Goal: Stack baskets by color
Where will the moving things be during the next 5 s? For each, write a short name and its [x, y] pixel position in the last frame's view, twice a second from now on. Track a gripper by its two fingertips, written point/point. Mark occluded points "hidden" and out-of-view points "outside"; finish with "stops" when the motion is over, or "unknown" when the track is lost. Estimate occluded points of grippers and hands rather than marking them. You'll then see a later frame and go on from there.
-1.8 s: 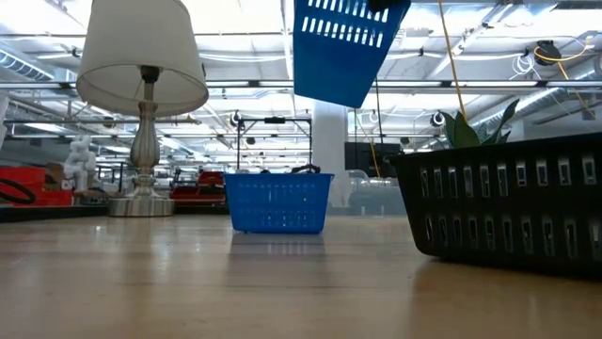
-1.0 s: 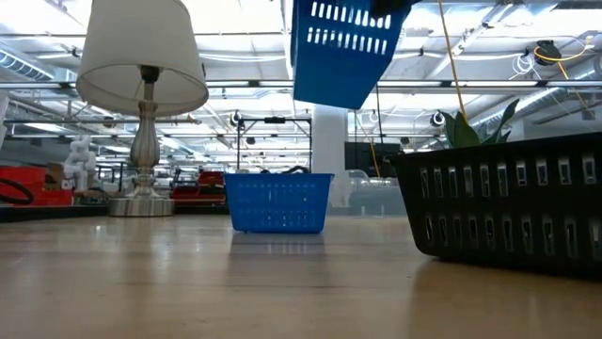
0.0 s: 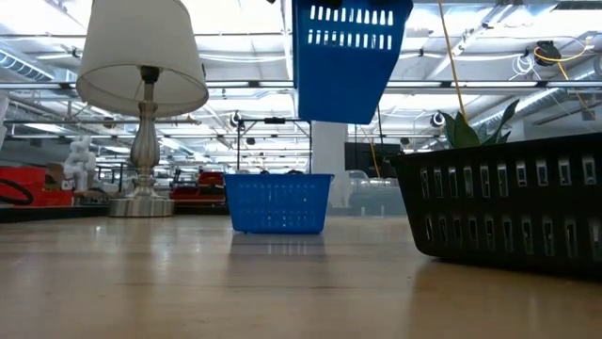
blue plastic basket: [347, 57] [338, 65] [321, 84] [303, 103] [290, 120] [289, 131] [292, 153] [283, 168] [280, 186] [278, 196] [277, 196]
robot's left gripper: [338, 3]/[338, 3] [327, 14]/[327, 14] [268, 4]/[268, 3] [272, 49]/[272, 49] [277, 83]/[277, 83] [274, 99]/[274, 99] [279, 128]/[278, 129] [272, 141]/[271, 142] [271, 141]/[266, 150] [268, 152]/[264, 157] [252, 172]/[246, 177]
robot's right gripper: [369, 4]/[366, 10] outside outside outside stops

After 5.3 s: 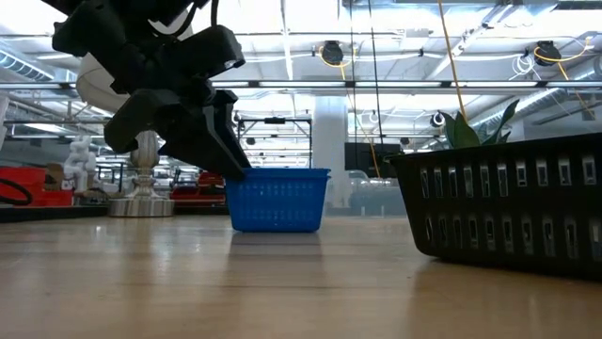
robot's left gripper: [248, 174]/[241, 180] [254, 132]/[249, 134] [238, 30]/[230, 22] outside outside outside outside outside outside [270, 26]/[265, 18] [266, 30]/[261, 23]
robot's right gripper: outside outside outside outside outside [415, 6]/[410, 18] [359, 104]/[361, 107] [359, 130]/[362, 133] [359, 136]/[360, 138] [361, 153]/[360, 154] [357, 178]/[357, 177]

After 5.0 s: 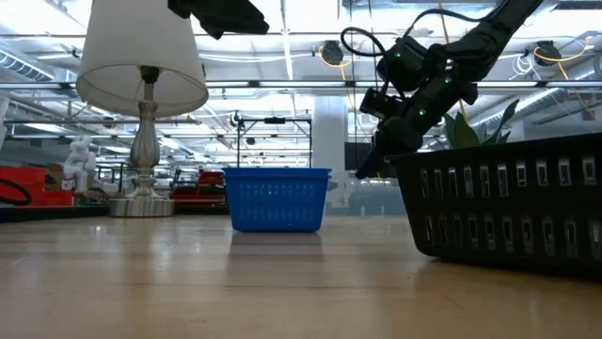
clear plastic bin: [371, 194] [371, 194] [369, 153] [370, 119] [369, 97] [364, 96] [359, 94] [344, 85] [312, 69] [304, 64] [318, 45]
robot's left gripper: [266, 30]/[261, 23] [270, 27]/[267, 19] [272, 33]/[270, 28] outside [347, 25]/[341, 30] [351, 37]/[345, 46] [348, 62]/[341, 63] [334, 63]/[334, 63] [307, 55]/[307, 55] [313, 41]/[313, 41] [316, 46]/[316, 47]
robot's right gripper: [357, 178]/[357, 177] [359, 183]/[358, 183] [362, 133]/[362, 133] [375, 76]/[375, 76] [396, 85]/[395, 85] [399, 84]/[399, 84] [407, 83]/[407, 83] [400, 82]/[393, 79] [365, 47]/[365, 53] [367, 27]/[376, 43] [360, 9]/[370, 31]

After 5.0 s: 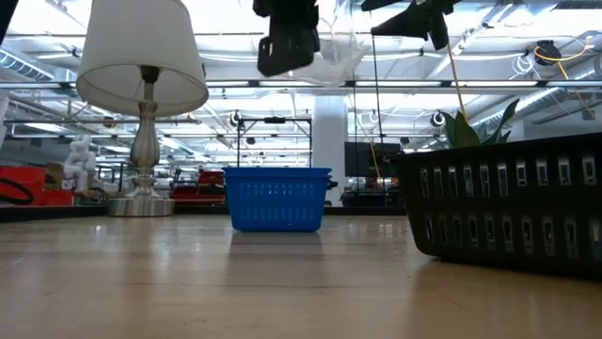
robot's left gripper: [316, 46]/[316, 47] [319, 44]/[319, 44] [322, 41]/[322, 41] [324, 43]/[324, 44] [342, 27]/[348, 48] outside/[369, 27] outside outside outside outside outside
robot's right gripper: [360, 9]/[370, 31] [359, 26]/[372, 42] [350, 42]/[358, 49] [354, 45]/[354, 45] [355, 46]/[355, 46] [359, 48]/[359, 48] [362, 48]/[362, 48] [362, 49]/[362, 49] [366, 51]/[366, 51] [366, 52]/[366, 52] [353, 23]/[364, 34]

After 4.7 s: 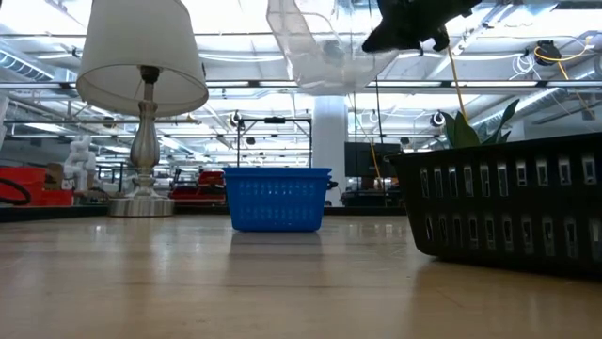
clear plastic bin: [329, 47] hidden hidden hidden hidden hidden hidden [4, 38] [4, 43] [5, 49] hidden
robot's right gripper: [363, 50]/[366, 51] outside/[369, 0] outside stops

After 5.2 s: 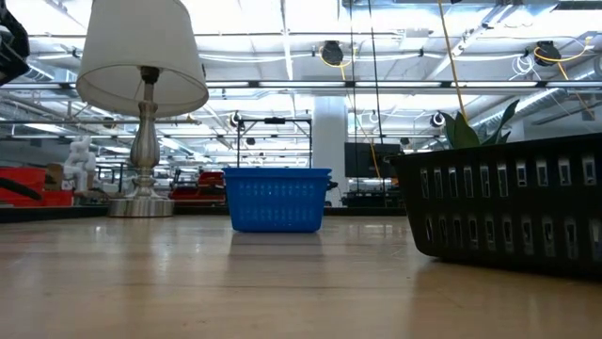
black plastic basket: [513, 205] [513, 205] [513, 205] [513, 205] [513, 205] [513, 205] [513, 205] [521, 205] [526, 194] [510, 119] [491, 32]
robot's left gripper: outside outside outside outside outside outside [168, 12]/outside [178, 16]/[172, 6] [182, 11]/[176, 0] [182, 16]/[176, 5] [190, 34]/[185, 25]

